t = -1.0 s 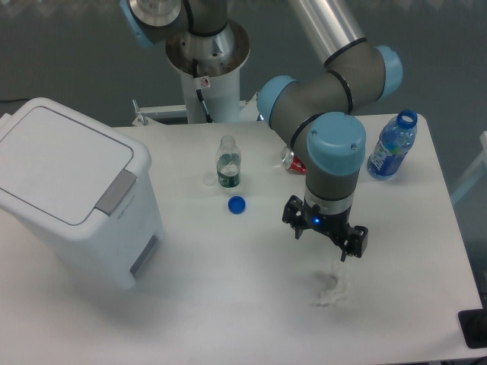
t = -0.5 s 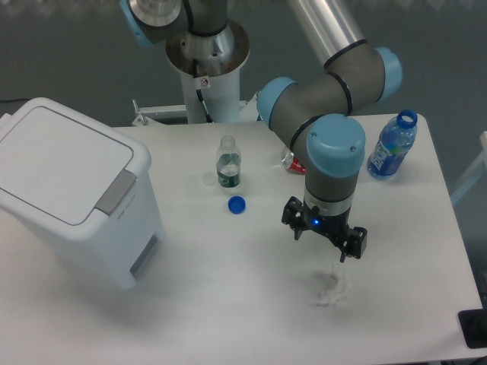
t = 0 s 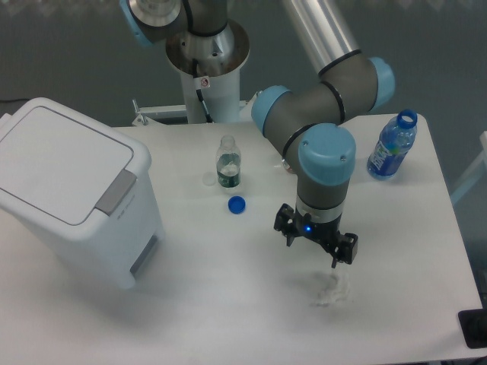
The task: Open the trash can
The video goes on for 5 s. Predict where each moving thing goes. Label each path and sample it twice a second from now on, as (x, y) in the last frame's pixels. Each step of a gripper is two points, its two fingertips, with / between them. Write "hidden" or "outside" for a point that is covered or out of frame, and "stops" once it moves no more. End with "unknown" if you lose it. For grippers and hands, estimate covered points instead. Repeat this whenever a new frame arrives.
white trash can lid: (61, 163) (61, 163) (61, 163) (61, 163) (61, 163) (61, 163) (61, 163) (61, 163) (55, 158) (39, 140) (14, 110)
gripper: (335, 261)/(294, 241) (308, 273)/(265, 254) (254, 262)/(246, 259) (183, 240)/(183, 240) (129, 220)/(129, 220) (114, 199)/(114, 199) (118, 197)/(118, 197) (122, 199)/(122, 199) (121, 199)/(121, 199) (123, 202)/(123, 202) (132, 198)/(132, 198)

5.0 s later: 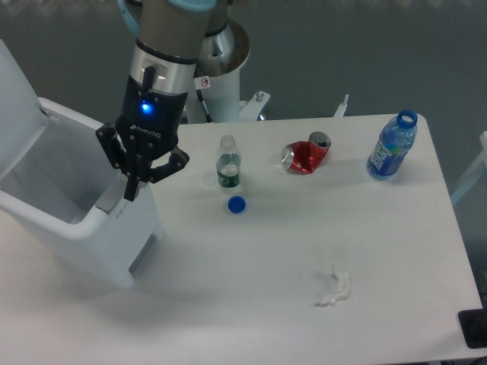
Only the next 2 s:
gripper: (132, 198)/(132, 198) (177, 208)/(150, 198) (231, 288)/(177, 269) (284, 286)/(236, 266) (367, 255)/(322, 238)

